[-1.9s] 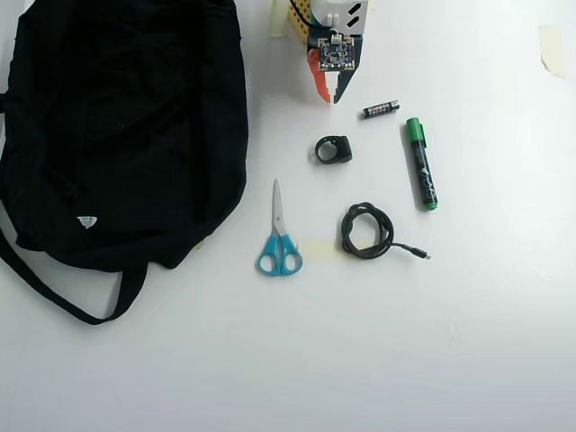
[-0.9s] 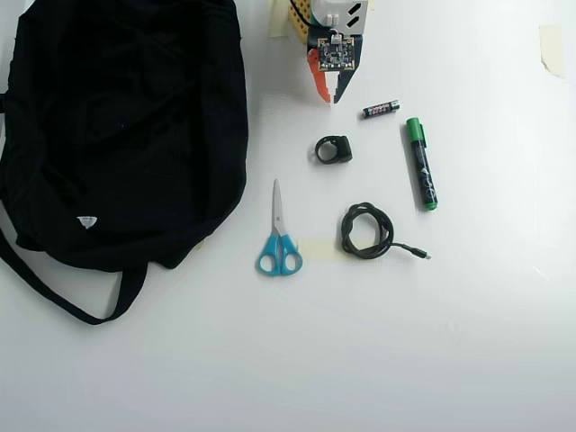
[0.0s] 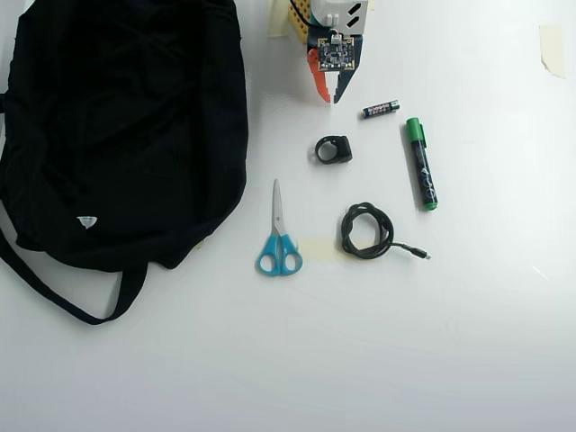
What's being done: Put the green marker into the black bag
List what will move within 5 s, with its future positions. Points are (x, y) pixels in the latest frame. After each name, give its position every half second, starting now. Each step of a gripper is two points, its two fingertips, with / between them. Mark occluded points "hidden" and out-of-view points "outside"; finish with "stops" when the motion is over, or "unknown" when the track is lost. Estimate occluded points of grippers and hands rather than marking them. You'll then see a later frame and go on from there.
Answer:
gripper: (335, 105)/(335, 105) (335, 105)/(335, 105) (335, 105)/(335, 105) (335, 105)/(335, 105) (335, 105)/(335, 105) (335, 105)/(335, 105) (338, 105)/(338, 105) (365, 113)/(365, 113) (387, 136)/(387, 136) (371, 177)/(371, 177) (367, 236)/(367, 236)

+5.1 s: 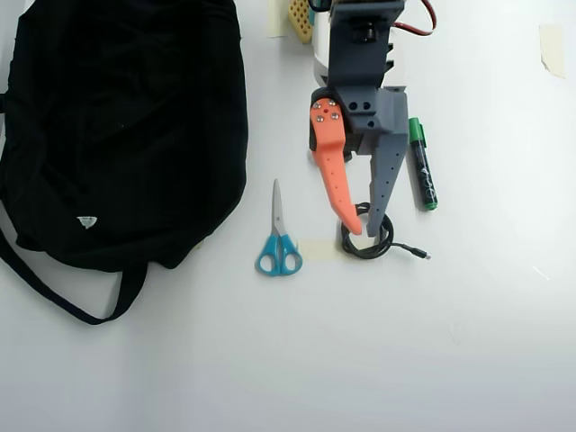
gripper: (367, 238)/(366, 238) (383, 243)/(383, 243) (404, 157)/(404, 157) (406, 139)/(406, 139) (432, 130)/(432, 131) (438, 123)/(438, 123) (460, 111)/(460, 112) (449, 97)/(441, 114) (446, 118)/(438, 143) (456, 139)/(448, 163) (447, 147)/(435, 180)

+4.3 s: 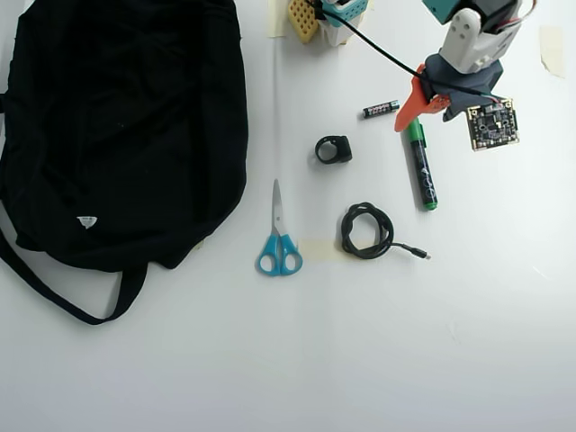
green marker: (422, 164) (422, 164) (422, 164) (422, 164) (422, 164) (422, 164) (428, 164) (434, 165) (440, 166) (436, 167) (437, 163)
gripper: (455, 133)/(447, 158) (449, 141)/(438, 173) (448, 160)/(437, 193) (451, 164)/(439, 196) (460, 158)/(449, 190) (454, 163)/(443, 194) (455, 165)/(445, 192) (456, 165)/(454, 170) (453, 167)/(451, 171) stops

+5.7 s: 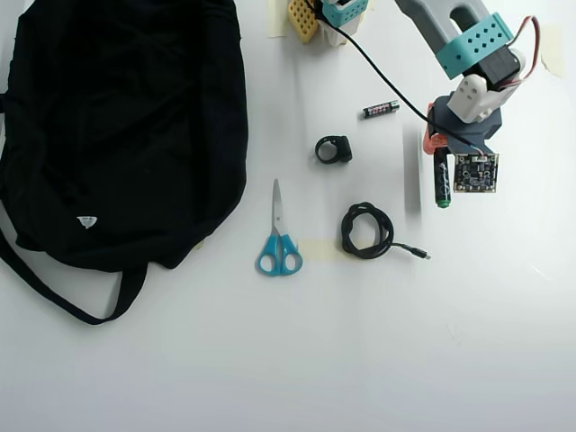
green marker: (440, 157) (429, 141) (418, 125) (346, 97) (232, 61) (118, 24) (127, 52) (136, 79) (140, 90) stops
gripper: (457, 161)/(455, 166) (487, 148)/(485, 153) (465, 137)/(462, 141) (362, 113)/(356, 115) (242, 86)/(235, 83) (121, 44)/(114, 38) (122, 74)/(102, 61) (285, 78)/(282, 77) (350, 100)/(350, 100) (339, 119)/(339, 119) (340, 107)/(340, 107)

